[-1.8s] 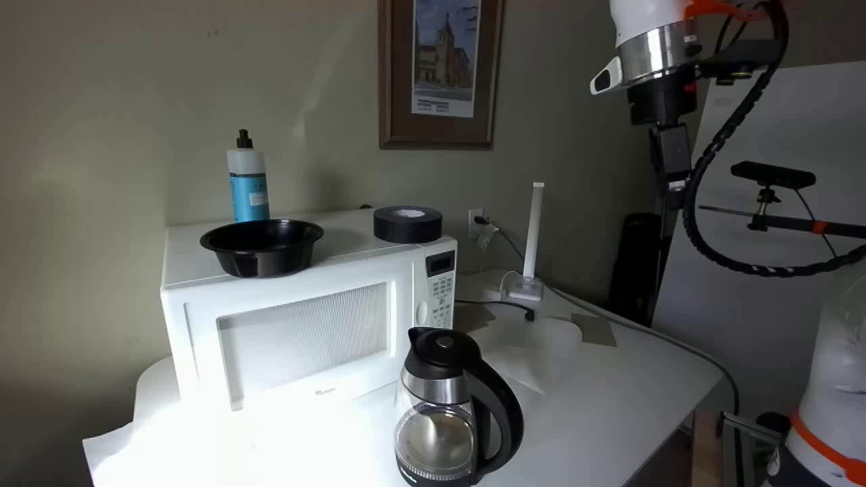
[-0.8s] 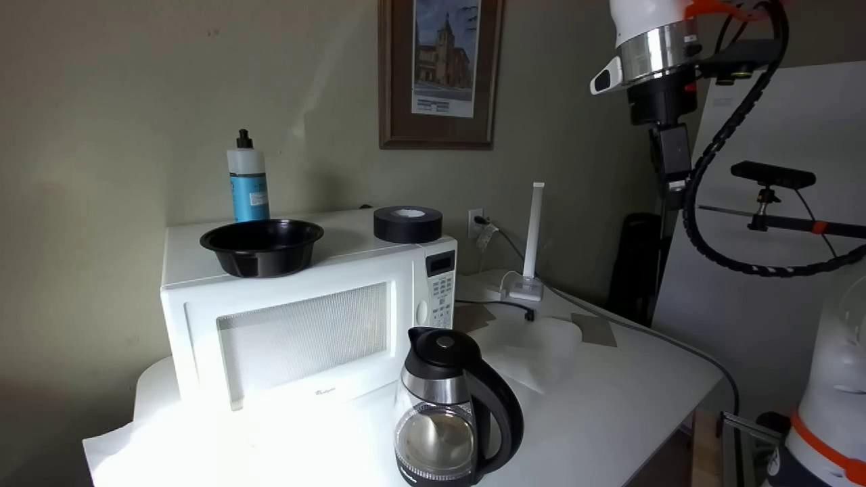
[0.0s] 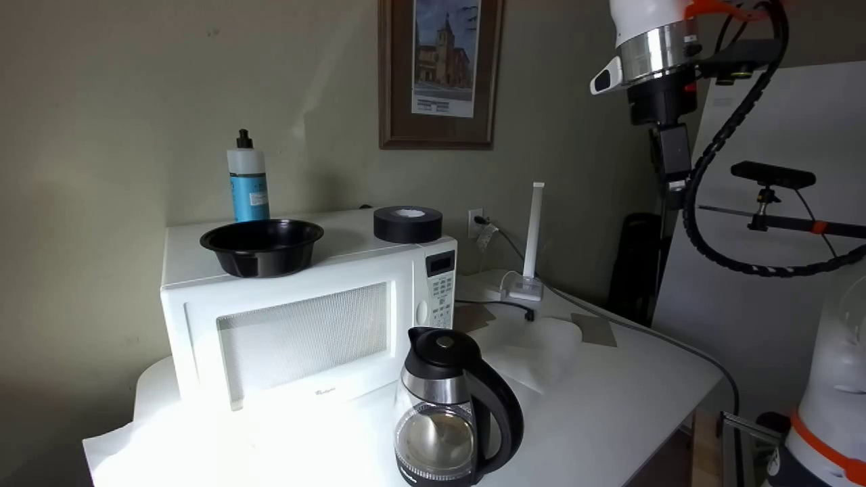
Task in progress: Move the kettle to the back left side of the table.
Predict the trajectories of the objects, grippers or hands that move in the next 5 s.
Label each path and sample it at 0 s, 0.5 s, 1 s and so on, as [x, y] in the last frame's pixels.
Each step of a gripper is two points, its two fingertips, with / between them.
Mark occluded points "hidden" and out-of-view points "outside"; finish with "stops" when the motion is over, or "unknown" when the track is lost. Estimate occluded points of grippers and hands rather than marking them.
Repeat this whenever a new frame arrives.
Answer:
gripper: [669, 197]/[678, 208] [669, 197]/[678, 208] [668, 201]/[677, 212] [667, 230]/[675, 238] [663, 233]/[663, 240] [627, 263]/[610, 282] [622, 264]/[605, 286] [564, 290]/[532, 305] [555, 321]/[518, 341] [524, 334]/[494, 353] [511, 370]/[479, 389]

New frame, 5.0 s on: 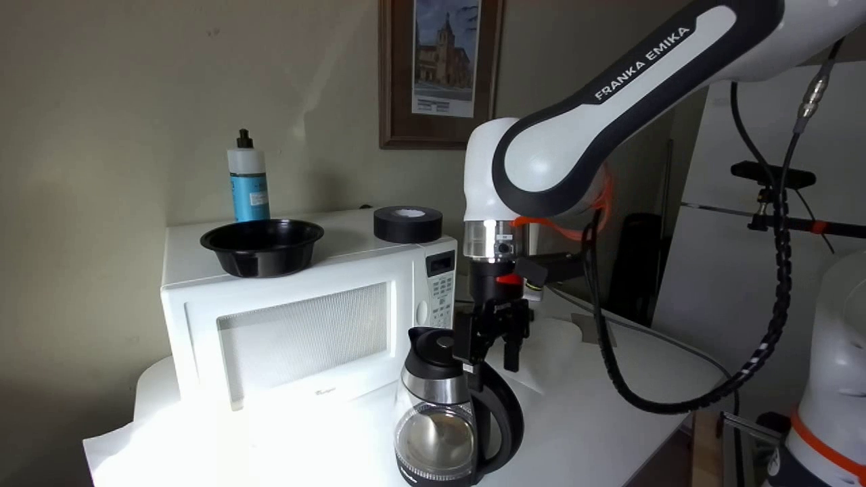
glass kettle with black handle: [456, 409] [456, 409] [456, 409] [456, 406] [456, 406] [486, 408] [494, 399] [496, 388] stops
gripper: [511, 370]/[479, 389] [500, 382]/[465, 401] [502, 382]/[469, 402] [499, 383]/[475, 399] [495, 385]/[477, 398] [516, 372]/[496, 383] [534, 361]/[512, 367] [534, 366]/[510, 371] [534, 372]/[498, 379] [543, 378]/[492, 390] [537, 395]/[507, 404]

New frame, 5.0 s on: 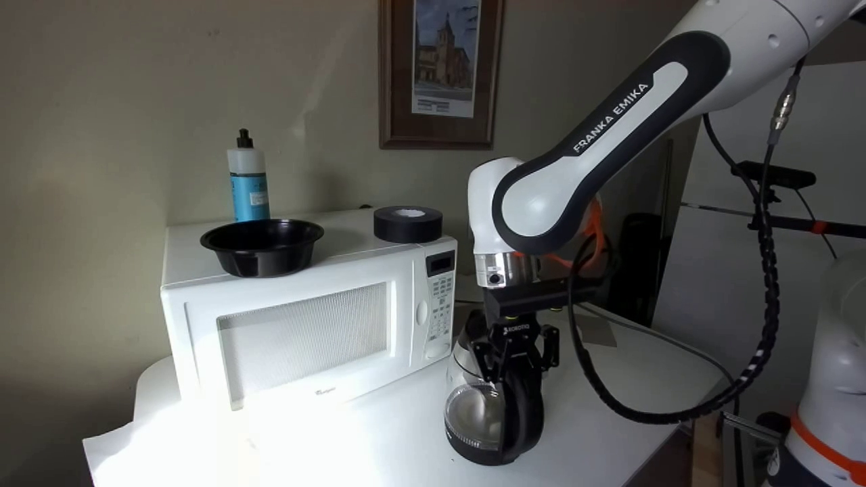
glass kettle with black handle: [494, 388] [492, 385] [498, 383] [508, 379] [516, 364] [525, 346] [533, 335] [539, 334] [547, 319] [556, 289] [547, 262]
gripper: [537, 395]/[507, 404] [529, 390]/[509, 396] [527, 357]/[507, 361] [535, 341]/[515, 343] [539, 327]/[519, 327] [546, 308]/[527, 307] [561, 295]/[543, 293] [564, 300]/[545, 299] [574, 292]/[556, 291] [575, 256]/[561, 259] [560, 230]/[549, 235]

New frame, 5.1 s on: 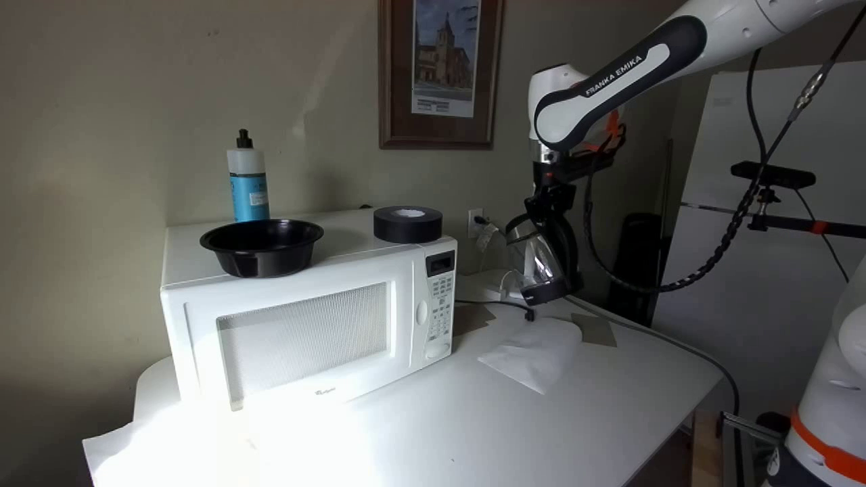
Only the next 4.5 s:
glass kettle with black handle: [545, 258] [541, 261] [526, 263] [496, 261] [476, 258] [470, 266] [465, 272] [465, 278] [474, 285] [475, 291]
gripper: [557, 228]/[546, 233] [550, 227]/[540, 232] [535, 241]/[525, 246] [505, 237]/[495, 241] [486, 233]/[476, 237] [481, 243]/[470, 246] [474, 250]/[464, 254] [473, 253]/[463, 258] [496, 273]/[486, 281] [512, 268]/[492, 286]

